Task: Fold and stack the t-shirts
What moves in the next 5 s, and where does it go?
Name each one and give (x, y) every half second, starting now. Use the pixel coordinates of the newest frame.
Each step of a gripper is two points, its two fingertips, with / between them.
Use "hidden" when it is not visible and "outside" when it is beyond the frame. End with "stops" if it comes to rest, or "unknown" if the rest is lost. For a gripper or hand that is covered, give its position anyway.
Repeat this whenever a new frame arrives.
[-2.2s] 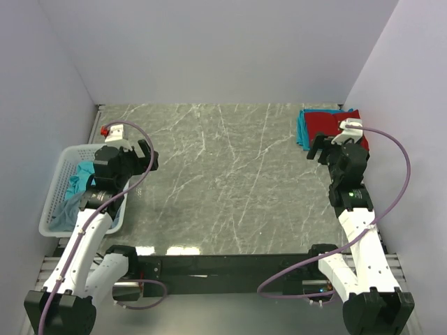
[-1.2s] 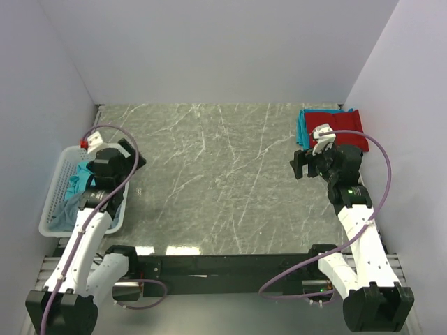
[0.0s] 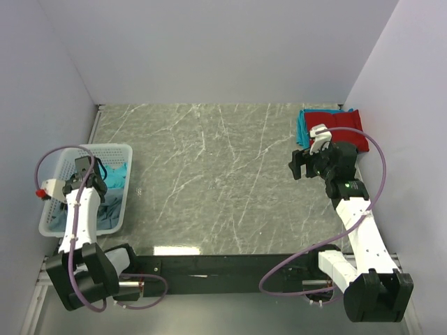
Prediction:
grey-blue t-shirt: (87, 211) (97, 186) (185, 150) (254, 140) (242, 177) (242, 177) (242, 177) (242, 176) (242, 174) (265, 183) (250, 182)
robot's left gripper: (85, 212)/(87, 204) (86, 149)/(86, 149) (178, 67)/(178, 67) (212, 108)/(212, 108) (189, 137)/(206, 136) (209, 200)/(221, 205) (227, 209)/(236, 224) (233, 208)/(237, 215) (232, 205)/(232, 205) (232, 163)/(232, 163) (202, 154)/(202, 154)
robot's right gripper: (290, 163)/(310, 156) (290, 164)/(310, 156) (290, 164)/(311, 156) (294, 163)/(315, 155) (287, 176)/(303, 164) (268, 189)/(273, 171) (266, 188)/(267, 170) (264, 182)/(264, 176) (264, 169)/(264, 169) (302, 129)/(302, 129) (298, 72)/(298, 72)

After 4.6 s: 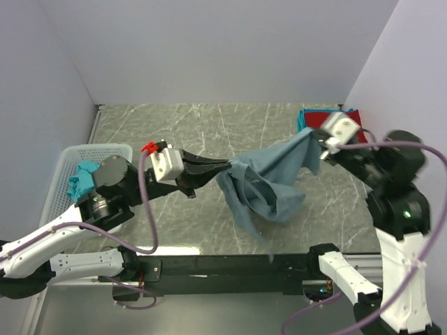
grey-blue t-shirt: (268, 185) (247, 181) (225, 178) (221, 177) (221, 177) (221, 177) (238, 176) (279, 173) (288, 176) (234, 191) (220, 195)
robot's left gripper: (232, 163)/(232, 163) (198, 152)/(198, 152) (148, 175)/(165, 165) (194, 141)/(209, 145) (198, 155)/(209, 162) (201, 158)/(207, 162) (203, 147)/(203, 147) (241, 125)/(241, 125) (215, 113)/(215, 113) (156, 145)/(166, 141) (186, 136)/(203, 138)
robot's right gripper: (307, 126)/(307, 126) (291, 69)/(291, 69) (243, 141)/(257, 133) (264, 146)/(274, 137) (268, 149)/(277, 141) (267, 155)/(275, 148) (279, 139)/(279, 139) (366, 86)/(366, 86) (338, 33)/(338, 33) (230, 108)/(241, 100) (279, 150)/(288, 142)

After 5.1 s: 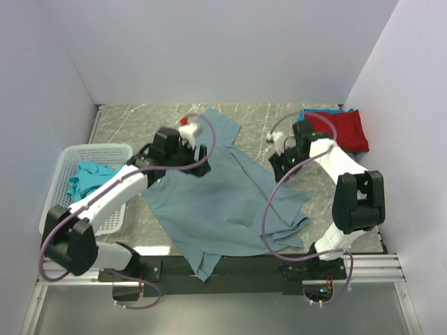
grey-blue t-shirt: (220, 195) (220, 195) (223, 194) (228, 184) (230, 176) (230, 176) (230, 176) (230, 176) (230, 176) (233, 178) (238, 181)
robot's left gripper: (194, 161)/(209, 168) (180, 169)/(197, 177) (180, 169)/(197, 177) (177, 167)/(195, 175) (177, 167)/(194, 175) (177, 168)/(195, 176) (181, 169)/(197, 177) stops
robot's right gripper: (277, 181)/(285, 173) (290, 196)/(299, 188) (294, 194)/(294, 194) (284, 102)/(299, 89) (285, 148)/(300, 136) (295, 215)/(296, 202) (297, 207)/(297, 202) (308, 216)/(308, 216) (300, 201)/(299, 193) (316, 215)/(316, 215) (309, 211)/(310, 201)

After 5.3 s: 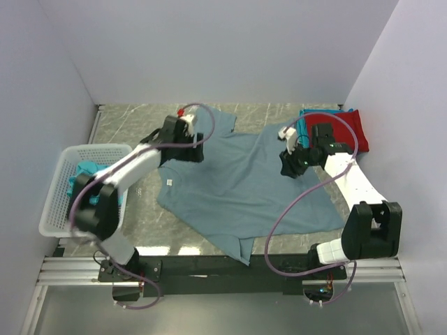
robot's left gripper: (186, 156)/(203, 158) (166, 139)/(176, 137) (168, 148)/(176, 146) (168, 149)/(175, 146) (174, 151)/(174, 151) (153, 176)/(153, 176) (150, 146)/(164, 144) (156, 133)/(164, 131) (158, 126)/(164, 125) stops

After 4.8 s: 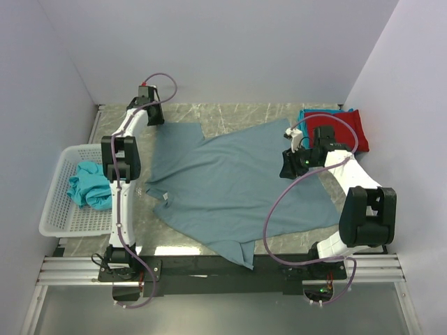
robot's left gripper: (158, 125)/(163, 124) (162, 125)/(162, 125) (156, 138)/(156, 138) (154, 139)/(154, 139) (154, 139)/(154, 139) (154, 140)/(154, 140) (154, 140)/(154, 140) (153, 140)/(153, 140) (153, 139)/(153, 139) (151, 141)/(151, 141) (150, 145)/(150, 145)
robot's right gripper: (280, 175)/(285, 172) (282, 176)/(287, 172) (286, 138)/(292, 136) (283, 121)/(290, 120) (281, 115)/(288, 114) (279, 119)/(290, 117) (282, 121)/(292, 114) (283, 123)/(290, 115) (283, 123)/(289, 116) (283, 130)/(288, 123) (284, 132)/(286, 130)

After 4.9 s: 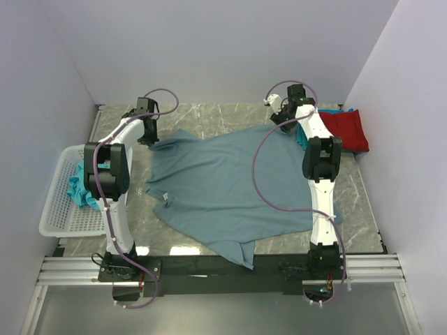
grey-blue t-shirt: (237, 188) (236, 187) (234, 182) (224, 136) (229, 137) (234, 164) (226, 194) (220, 196) (221, 187) stops
robot's left gripper: (150, 145)/(150, 145) (150, 145)/(150, 145) (143, 125)/(143, 125) (120, 71)/(120, 71) (18, 27)/(18, 27) outside (106, 70)/(106, 70) (154, 116)/(154, 116) (149, 99)/(149, 99) (147, 101)/(147, 101) (146, 112)/(146, 112)
robot's right gripper: (283, 132)/(288, 125) (286, 132)/(286, 132) (285, 109)/(285, 109) (297, 57)/(297, 57) (426, 51)/(426, 51) outside (324, 78)/(324, 78) (272, 121)/(272, 121) (276, 106)/(276, 106) (281, 113)/(281, 113) (286, 119)/(286, 119)

